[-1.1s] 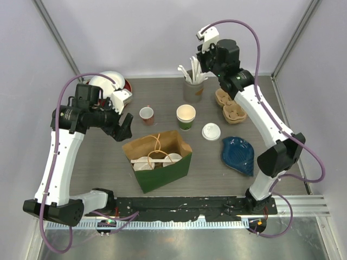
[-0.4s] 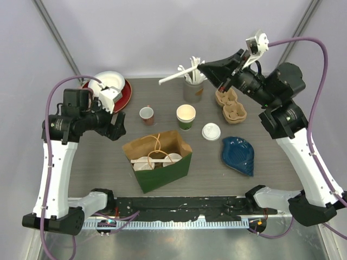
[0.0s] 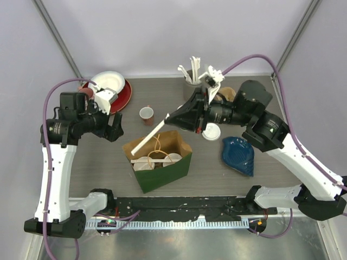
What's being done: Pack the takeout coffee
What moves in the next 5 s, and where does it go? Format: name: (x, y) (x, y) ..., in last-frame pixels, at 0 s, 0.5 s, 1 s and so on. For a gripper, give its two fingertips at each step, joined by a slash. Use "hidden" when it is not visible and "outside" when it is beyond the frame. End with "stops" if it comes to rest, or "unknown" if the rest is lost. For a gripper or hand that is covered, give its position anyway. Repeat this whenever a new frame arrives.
white paper-wrapped straw: (150, 135) (154, 148) (155, 152) (155, 153) (155, 153) (153, 158) (151, 161) stops
robot's left gripper: (108, 124)/(123, 132) (109, 123)/(124, 132) (109, 123)/(125, 132) (110, 123)/(125, 132) (110, 123)/(125, 132) (111, 124)/(126, 132) (111, 124)/(126, 133) (102, 127)/(119, 133) (92, 135)/(112, 136) (88, 139)/(108, 136) (93, 138)/(112, 134)
robot's right gripper: (166, 118)/(166, 117) (163, 134)/(163, 134) (164, 140)/(164, 140) (164, 146)/(169, 134) (164, 142)/(168, 131) (164, 141)/(165, 135) (164, 142)/(165, 139) (197, 102)/(208, 97) (237, 113)/(252, 114) (242, 123)/(257, 126) (242, 124)/(257, 127)

